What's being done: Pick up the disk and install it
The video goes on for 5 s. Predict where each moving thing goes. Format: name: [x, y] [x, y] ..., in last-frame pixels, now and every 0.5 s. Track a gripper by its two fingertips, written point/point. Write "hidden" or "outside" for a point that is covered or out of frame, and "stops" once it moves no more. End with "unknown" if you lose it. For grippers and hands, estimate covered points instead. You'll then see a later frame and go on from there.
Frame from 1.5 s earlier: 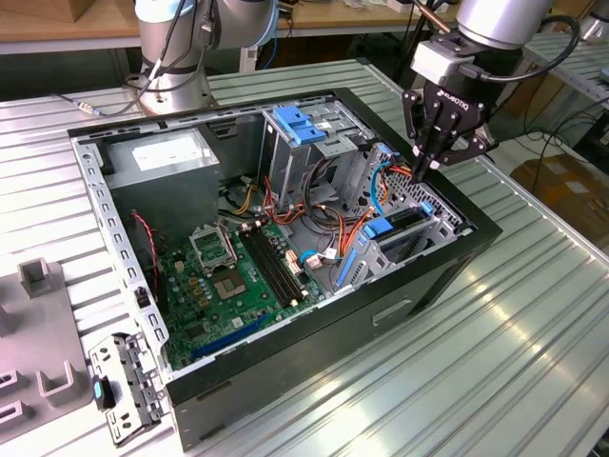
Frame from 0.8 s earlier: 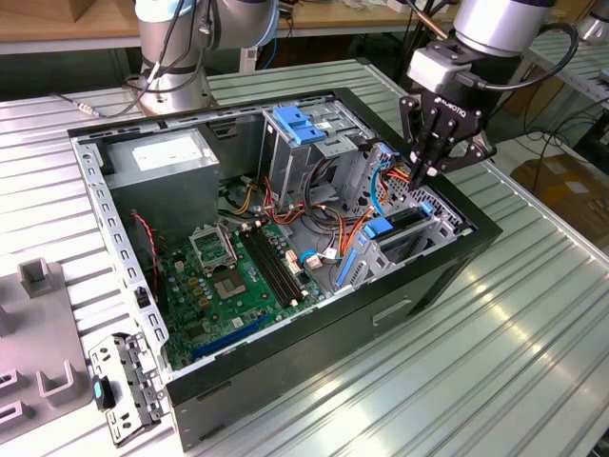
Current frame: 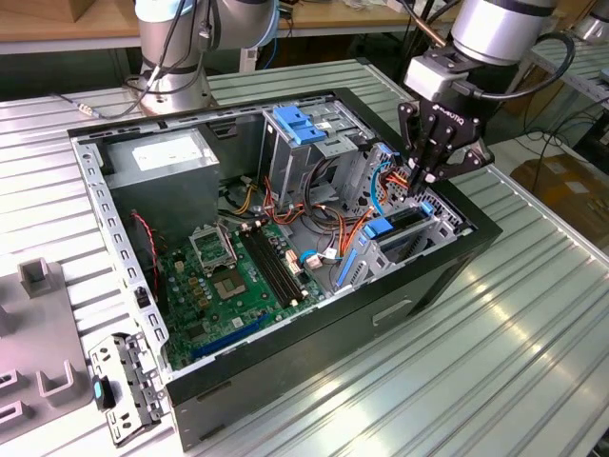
gripper: [415, 184]/[419, 188] [411, 191]/[415, 194] [413, 195]/[417, 198] [414, 199]/[417, 202] stops

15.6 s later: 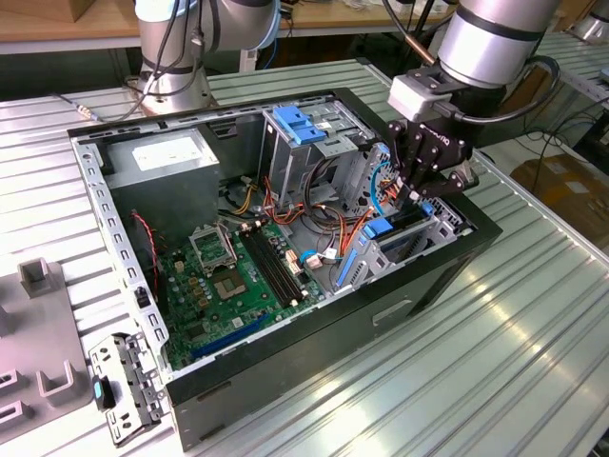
gripper: [405, 204]/[405, 204] [406, 202]/[406, 203] [412, 193]/[412, 193] [419, 179]/[419, 179] [417, 169]/[417, 169] [408, 159]/[408, 159] [403, 154]/[403, 154] [404, 153]/[405, 153] [398, 152]/[398, 153] [394, 154]/[406, 160] [394, 158]/[405, 164]

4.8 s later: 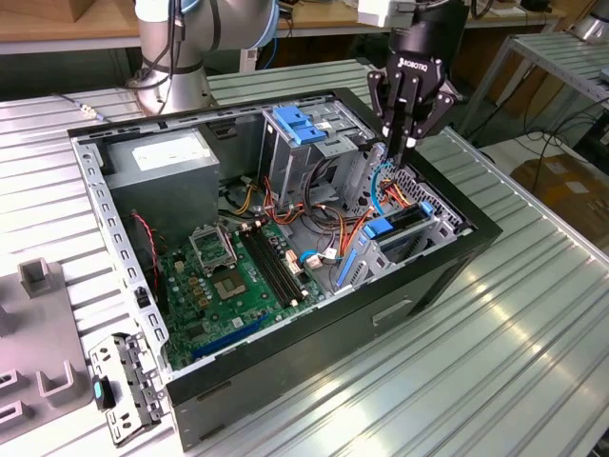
gripper: [394, 156]/[405, 162] [394, 161]/[406, 167] [399, 166]/[402, 168] [399, 168]/[403, 170] [403, 173]/[407, 175] [407, 179]/[411, 181] [402, 183]/[406, 185] [399, 185]/[403, 187] [401, 190]/[404, 192] stops

